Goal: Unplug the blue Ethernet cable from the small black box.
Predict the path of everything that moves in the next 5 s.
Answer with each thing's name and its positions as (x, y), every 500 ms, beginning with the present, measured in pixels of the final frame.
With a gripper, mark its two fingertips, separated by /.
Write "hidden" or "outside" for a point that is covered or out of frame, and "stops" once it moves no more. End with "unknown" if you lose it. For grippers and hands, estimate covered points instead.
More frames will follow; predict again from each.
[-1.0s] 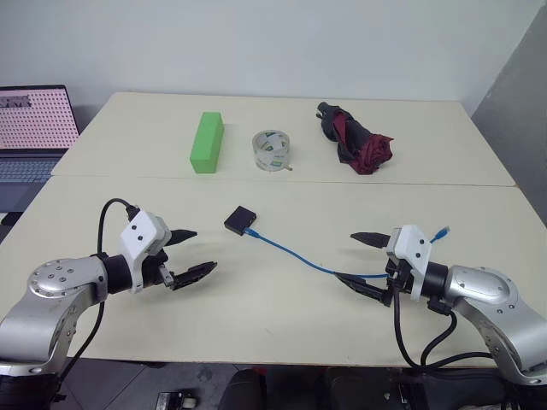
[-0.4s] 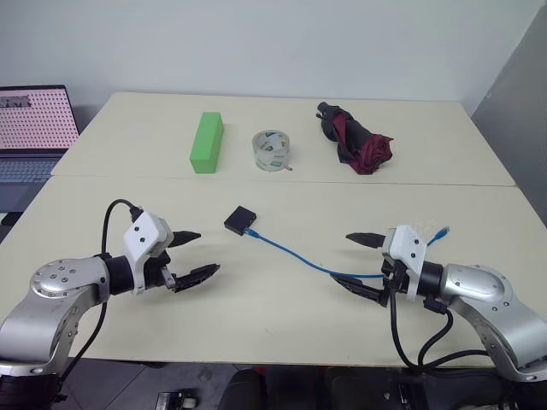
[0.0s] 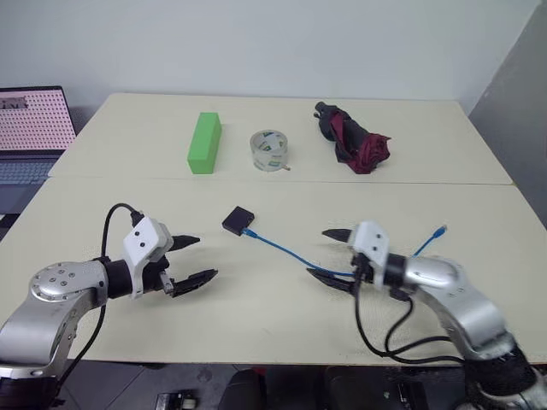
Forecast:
small black box: (240, 220) (240, 220) (240, 220) (291, 237) (294, 240) (291, 237) (277, 228) (266, 239) (268, 240) (270, 244) (274, 247)
blue Ethernet cable: (349, 260) (349, 260) (349, 260) (397, 274) (400, 275) (399, 272) (395, 259) (390, 257) (391, 257) (391, 260) (394, 263)
left gripper: (200, 239)/(218, 272) (194, 237)/(211, 269) (199, 235)/(215, 266) (214, 240)/(228, 273) (235, 251)/(244, 288) (242, 248)/(254, 280) (253, 232)/(267, 252) (269, 230)/(277, 248) (273, 238)/(276, 247) (276, 242)/(277, 251) (279, 246)/(279, 255)
right gripper: (321, 232)/(306, 269) (268, 229)/(250, 257) (265, 237)/(262, 241) (318, 255)/(314, 261) (312, 249)/(303, 263) (303, 245)/(300, 252) (294, 231)/(295, 240) (285, 238)/(287, 248) (286, 239)/(289, 249) (293, 239)/(294, 265) (296, 243)/(292, 268)

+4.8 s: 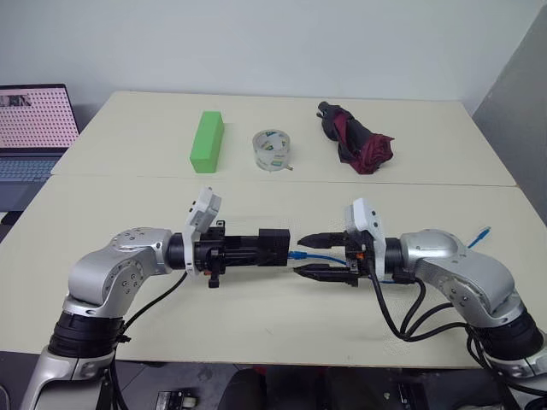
small black box: (273, 247) (275, 248) (275, 248) (276, 249) (278, 251) (277, 252) (272, 255) (267, 257) (262, 245) (249, 233) (228, 220)
blue Ethernet cable: (393, 262) (394, 263) (395, 264) (395, 265) (396, 265) (397, 266) (401, 268) (404, 269) (428, 255) (439, 248) (439, 248)
left gripper: (279, 246)/(279, 255) (279, 247)/(279, 255) (280, 248)/(280, 256) (281, 249)/(281, 257) (282, 250)/(282, 259) (281, 251)/(281, 261) (276, 253)/(275, 263) (271, 255)/(269, 266) (267, 243)/(267, 253) (248, 234)/(255, 244) (221, 229)/(237, 240)
right gripper: (297, 243)/(292, 269) (296, 243)/(291, 266) (294, 250)/(292, 259) (294, 251)/(292, 261) (295, 252)/(292, 265) (298, 252)/(295, 266) (306, 252)/(303, 263) (314, 253)/(310, 261) (348, 217)/(343, 225) (353, 202)/(345, 216) (333, 207)/(322, 227)

